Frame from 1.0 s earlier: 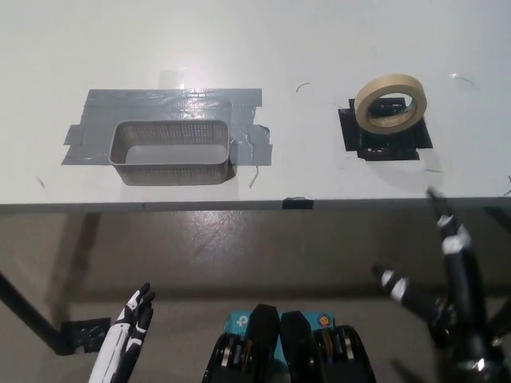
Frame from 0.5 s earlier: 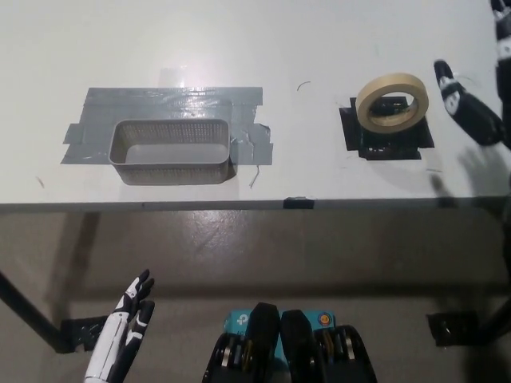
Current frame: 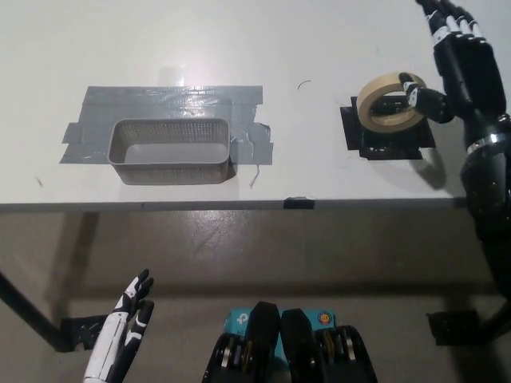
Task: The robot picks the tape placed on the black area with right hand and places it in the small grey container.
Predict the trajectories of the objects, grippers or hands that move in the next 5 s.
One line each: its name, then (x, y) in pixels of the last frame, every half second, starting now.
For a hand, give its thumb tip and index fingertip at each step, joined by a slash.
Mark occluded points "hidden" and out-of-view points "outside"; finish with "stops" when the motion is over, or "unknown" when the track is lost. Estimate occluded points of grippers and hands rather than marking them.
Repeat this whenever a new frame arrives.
beige masking tape roll: (392, 102) (392, 102) (392, 102) (392, 102) (393, 103) (396, 100) (337, 55) (183, 9) (138, 45) (157, 137) (172, 142)
left robot hand: (150, 302)/(147, 270) (150, 301)/(147, 269) (151, 301)/(147, 268) (161, 300)/(147, 263) (170, 300)/(148, 260) (172, 299)/(148, 259) (175, 293)/(150, 253) (178, 282)/(153, 240) (193, 270)/(171, 225) (197, 266)/(176, 220) (202, 266)/(181, 218)
right robot hand: (402, 75)/(417, 0) (395, 117)/(395, 37) (401, 110)/(404, 35) (397, 108)/(401, 38) (396, 104)/(395, 55) (397, 101)/(400, 45) (331, 59)/(330, 13) (185, 10)/(178, 2) (138, 35)/(123, 3) (161, 124)/(147, 89) (175, 128)/(161, 96)

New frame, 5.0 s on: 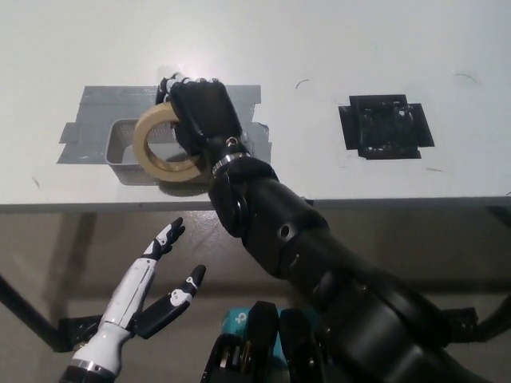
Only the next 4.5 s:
beige masking tape roll: (172, 142) (133, 67) (172, 112) (200, 127) (190, 126) (171, 137) (167, 139) stops
left robot hand: (202, 266)/(181, 218) (202, 267)/(181, 219) (204, 270)/(182, 222) (208, 273)/(187, 224) (212, 278)/(191, 227) (214, 280)/(193, 229) (215, 279)/(195, 229) (207, 272)/(193, 229) (200, 257)/(190, 217) (167, 239)/(156, 202)
right robot hand: (175, 128)/(161, 96) (134, 49)/(118, 16) (176, 94)/(164, 62) (200, 109)/(182, 79) (192, 118)/(172, 56) (179, 120)/(167, 41) (190, 71)/(190, 8) (267, 76)/(291, 0) (354, 163)/(397, 62) (371, 263)/(429, 181)

